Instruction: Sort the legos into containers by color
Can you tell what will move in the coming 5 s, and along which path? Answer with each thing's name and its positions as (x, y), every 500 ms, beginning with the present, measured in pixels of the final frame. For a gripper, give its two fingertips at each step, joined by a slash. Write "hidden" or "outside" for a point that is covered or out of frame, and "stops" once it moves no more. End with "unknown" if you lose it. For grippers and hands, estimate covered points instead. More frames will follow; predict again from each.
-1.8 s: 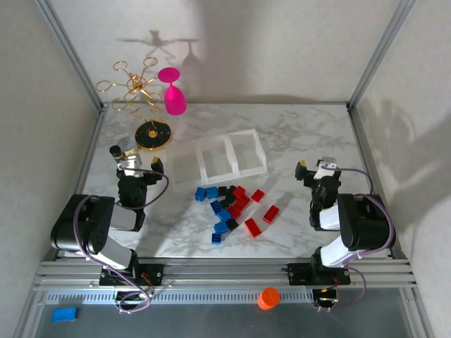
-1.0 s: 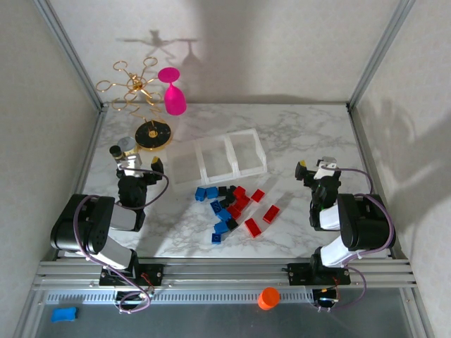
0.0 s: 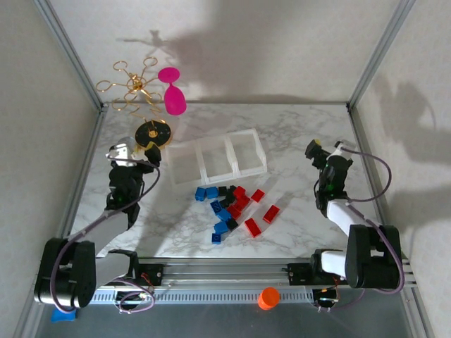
robot's left gripper: (127, 150)/(150, 143) (138, 160)/(156, 150) (168, 184)/(189, 177) (188, 199)/(207, 199) (191, 196)/(205, 198) (198, 192)/(206, 193) (195, 189)/(203, 189) (185, 164)/(193, 163) (179, 155)/(186, 154) (178, 156)/(190, 154) (185, 157)/(200, 155)
robot's right gripper: (317, 142)/(339, 153) (294, 147)/(315, 157) (254, 174)/(275, 176) (239, 187)/(260, 186) (240, 188)/(261, 186) (241, 186)/(262, 185) (238, 183)/(260, 181) (233, 176)/(253, 174) (231, 172)/(252, 171) (231, 169)/(253, 167) (236, 168)/(257, 167)

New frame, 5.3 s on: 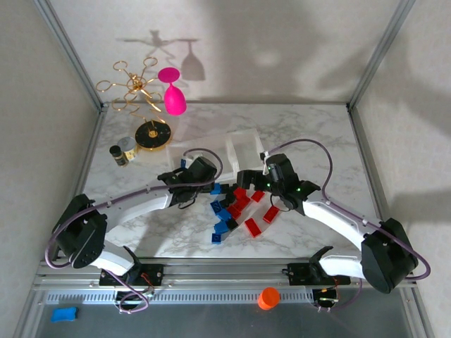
robot's left gripper: (192, 179)/(208, 178) (201, 190)/(218, 188) (207, 185)/(225, 183) (205, 188)/(220, 186) (204, 188)/(219, 186) (208, 186)/(221, 185) (208, 186)/(218, 184) (200, 184)/(211, 183) (179, 156)/(190, 153) (178, 153)/(192, 150) (182, 151)/(197, 148)
robot's right gripper: (240, 176)/(262, 177) (243, 182)/(264, 183) (243, 181)/(264, 182) (243, 181)/(264, 182) (243, 181)/(264, 182) (243, 180)/(265, 182) (244, 180)/(265, 182) (241, 176)/(263, 176) (238, 168)/(259, 168) stops

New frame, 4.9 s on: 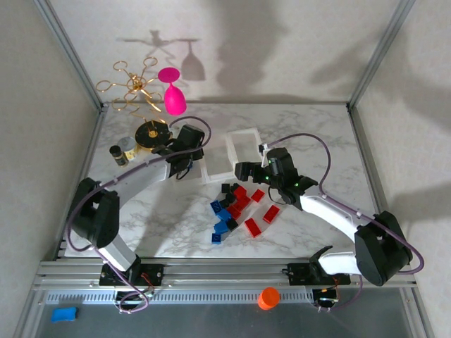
black lego brick: (225, 203) (225, 203) hidden hidden hidden hidden hidden (235, 201) stops
robot's left gripper: (181, 150)/(195, 146) (191, 177)/(207, 176) (200, 193)/(215, 192) (203, 201)/(218, 200) (209, 202)/(223, 202) (213, 202)/(226, 202) (217, 201)/(223, 201) (209, 191)/(215, 191) (190, 157)/(196, 156) (188, 146)/(193, 145) (186, 146)/(196, 144)
robot's right gripper: (238, 167)/(259, 167) (239, 174)/(260, 174) (240, 187)/(261, 186) (242, 187)/(262, 187) (242, 188)/(263, 188) (243, 188)/(264, 187) (243, 187)/(264, 187) (239, 182)/(260, 181) (236, 176)/(256, 175) stops

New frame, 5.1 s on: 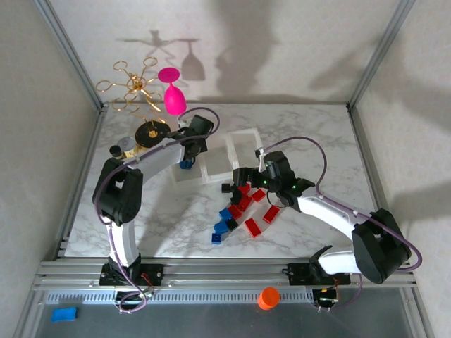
robot's left gripper: (186, 144)/(196, 142) (198, 161)/(210, 160) (213, 203)/(228, 204) (217, 210)/(233, 210) (215, 210)/(228, 211) (215, 211)/(230, 211) (217, 214)/(230, 214) (215, 210)/(227, 210) (189, 170)/(201, 167) (183, 163)/(195, 161) (182, 160)/(196, 157)
robot's right gripper: (236, 173)/(257, 172) (243, 176)/(264, 176) (247, 190)/(268, 191) (250, 193)/(271, 194) (250, 191)/(270, 193) (249, 192)/(270, 194) (249, 192)/(269, 193) (249, 191)/(269, 193) (240, 177)/(259, 177) stops

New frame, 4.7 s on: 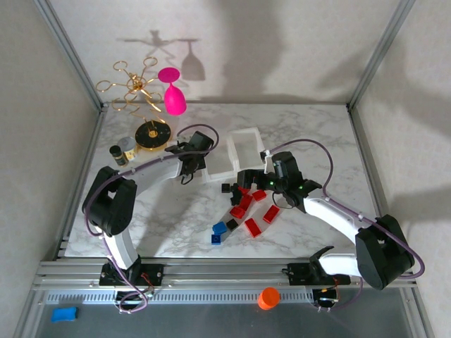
robot's left gripper: (183, 162)/(195, 159) (181, 159)/(196, 156) (186, 157)/(202, 154) (197, 197)/(214, 196) (208, 217)/(225, 217) (213, 223)/(227, 223) (215, 222)/(226, 223) (212, 215)/(222, 214) (191, 166)/(201, 163) (185, 160)/(194, 158) (182, 153)/(192, 151)
robot's right gripper: (239, 177)/(258, 176) (238, 175)/(258, 175) (238, 176)/(258, 175) (241, 190)/(261, 189) (244, 196)/(264, 195) (245, 196)/(265, 195) (245, 196)/(265, 195) (244, 194)/(264, 194) (240, 184)/(260, 183) stops

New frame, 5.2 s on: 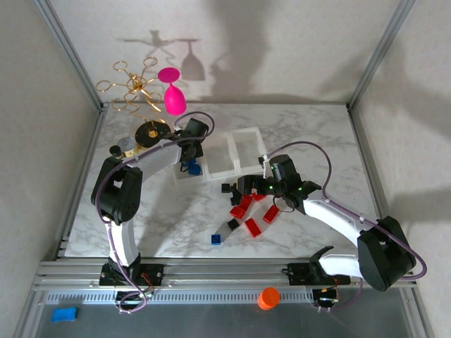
blue lego brick: (216, 239) (216, 239) (216, 239) (216, 239) (216, 239) hidden hidden hidden hidden hidden (185, 168)
robot's left gripper: (181, 152)/(194, 149) (181, 151)/(195, 148) (197, 195)/(212, 194) (207, 227)/(223, 227) (209, 234)/(222, 234) (210, 234)/(218, 234) (195, 186)/(203, 184) (178, 161)/(185, 159) (176, 157)/(185, 156) (175, 154)/(188, 151) (170, 160)/(187, 155)
robot's right gripper: (239, 183)/(259, 182) (238, 182)/(258, 180) (239, 193)/(258, 190) (241, 202)/(260, 200) (242, 200)/(262, 198) (242, 201)/(262, 198) (239, 190)/(259, 188) (234, 176)/(254, 176) (232, 173)/(252, 172) (231, 172)/(251, 171) (225, 186)/(243, 181)

